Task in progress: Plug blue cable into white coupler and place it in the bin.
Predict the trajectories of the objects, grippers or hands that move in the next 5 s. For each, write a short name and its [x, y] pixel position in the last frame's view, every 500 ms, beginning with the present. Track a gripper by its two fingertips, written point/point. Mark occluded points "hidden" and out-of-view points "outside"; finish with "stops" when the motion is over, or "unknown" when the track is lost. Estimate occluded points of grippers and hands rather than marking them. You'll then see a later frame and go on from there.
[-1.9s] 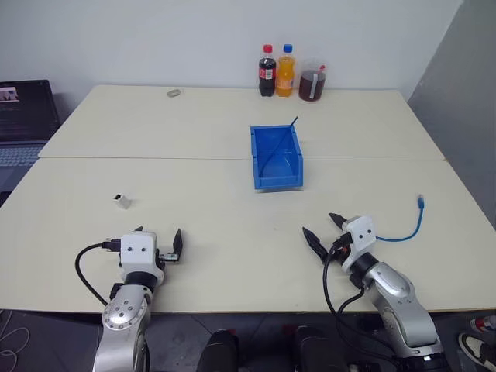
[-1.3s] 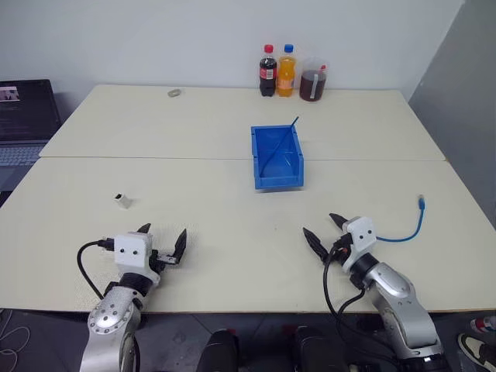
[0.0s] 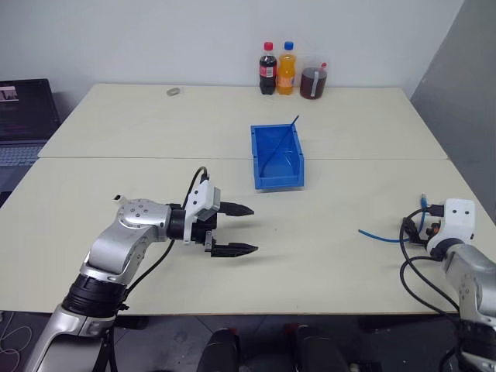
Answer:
blue ethernet cable: [404, 234] [377, 234] [343, 234] [308, 234] [277, 239] [269, 240] [271, 239] [277, 239] [291, 193] [311, 177] [311, 183]
left gripper: [254, 212]/[258, 248] [235, 219]/[242, 253] [212, 227]/[221, 258] [188, 235]/[199, 263] [183, 237]/[195, 265] [201, 225]/[212, 253] [219, 228]/[224, 247] [223, 239]/[225, 244] [237, 202]/[239, 207] [249, 196]/[250, 202] [250, 197]/[251, 203]
right gripper: [405, 219]/[440, 213] [369, 219]/[392, 214] [320, 221]/[332, 217] [272, 223]/[273, 219] [241, 241]/[240, 226] [257, 247]/[259, 222] [269, 241]/[277, 215] [270, 238]/[279, 212] [269, 236]/[280, 214] [254, 204]/[268, 191] [241, 198]/[261, 191]

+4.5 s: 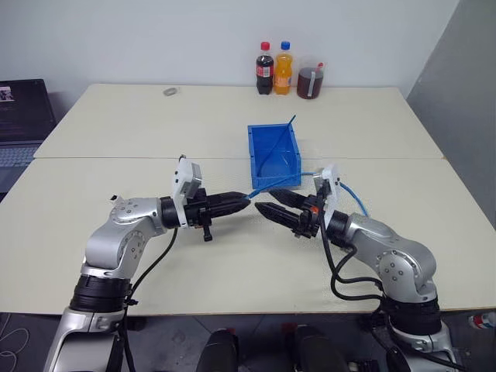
blue ethernet cable: [311, 177] [311, 183] [312, 185] [314, 185] [316, 186] [317, 186] [322, 185] [325, 185] [326, 185] [326, 185] [335, 192]
left gripper: [249, 196]/[250, 202] [250, 197]/[251, 203] [251, 197]/[253, 204] [235, 195]/[243, 200] [192, 189]/[214, 191] [148, 183]/[186, 182] [119, 202]/[155, 189] [111, 206]/[144, 189] [109, 207]/[136, 190] [112, 205]/[126, 196] [156, 203]/[167, 201]
right gripper: [254, 204]/[268, 191] [241, 198]/[261, 191] [248, 196]/[256, 191] [252, 196]/[256, 191] [254, 197]/[257, 192] [255, 199]/[259, 193] [260, 199]/[264, 194] [263, 199]/[267, 193] [264, 199]/[268, 193] [264, 199]/[268, 194] [271, 206]/[275, 200]

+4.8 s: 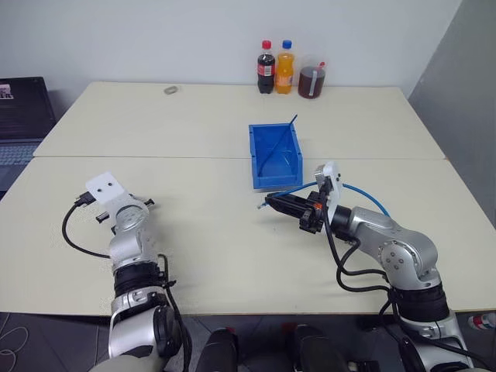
blue ethernet cable: [326, 185] [348, 202] [326, 203] [304, 205] [290, 205] [286, 201] [280, 199] [274, 199] [278, 196] [308, 162] [330, 122]
white coupler: hidden [219, 204] [225, 218] [231, 232] [235, 241] [234, 241] [233, 242] [231, 244] [232, 241] [246, 200] [263, 154]
left gripper: [112, 204]/[125, 196] [221, 201]/[230, 208] [227, 213]/[235, 224] [233, 225]/[239, 241] [236, 232]/[242, 251] [236, 232]/[241, 251] [235, 233]/[241, 253] [234, 236]/[240, 254] [232, 235]/[237, 258] [227, 204]/[237, 231] [222, 162]/[241, 187]
right gripper: [264, 199]/[268, 194] [282, 215]/[286, 209] [265, 224]/[268, 217] [248, 233]/[250, 225] [237, 237]/[238, 229] [235, 237]/[235, 228] [232, 238]/[233, 230] [229, 241]/[230, 233] [230, 237]/[231, 229] [247, 192]/[249, 186] [275, 147]/[280, 137]

